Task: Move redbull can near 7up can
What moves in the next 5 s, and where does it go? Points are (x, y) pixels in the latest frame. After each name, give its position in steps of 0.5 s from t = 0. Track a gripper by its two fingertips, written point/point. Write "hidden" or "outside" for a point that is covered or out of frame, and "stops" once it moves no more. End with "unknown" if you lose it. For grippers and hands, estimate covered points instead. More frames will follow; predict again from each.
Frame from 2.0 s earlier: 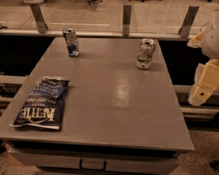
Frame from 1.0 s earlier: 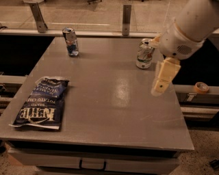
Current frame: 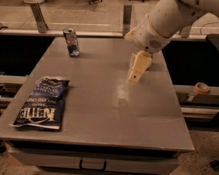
blue and silver Red Bull can: (71, 42) (71, 42) (71, 42) (71, 42) (71, 42) (71, 42) (71, 42) (70, 42) (67, 39) (69, 36) (83, 32)
robot gripper: (130, 84)/(125, 38) (108, 74)/(109, 31) (90, 65)/(97, 27) (74, 58)/(86, 25) (59, 52)/(75, 25) (58, 50)/(73, 26) (62, 48)/(72, 31) (64, 45)/(68, 35) (61, 42)/(65, 31) (63, 39)/(68, 28) (77, 34)/(82, 23)

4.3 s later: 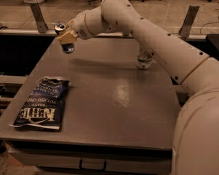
blue and silver Red Bull can: (65, 38) (79, 33) (93, 29) (102, 26) (101, 26) (116, 28) (132, 30) (142, 35) (153, 39) (157, 43) (158, 50)
robot gripper: (59, 40)/(63, 29) (72, 36)/(77, 25) (86, 32)/(91, 20) (96, 29)/(100, 17) (95, 29)/(100, 17) (109, 31)/(114, 19) (124, 33)/(129, 21) (133, 38)/(139, 26) (144, 41)/(150, 29) (148, 46)/(155, 33) (151, 53)/(157, 41)

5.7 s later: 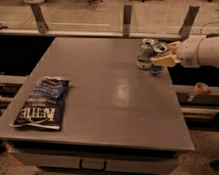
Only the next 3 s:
robot gripper: (152, 60)/(157, 49) (152, 60)/(157, 49) (151, 63)/(159, 48) (150, 67)/(169, 37) (154, 66)/(177, 29) (162, 57)/(189, 15) (170, 48)/(201, 1)

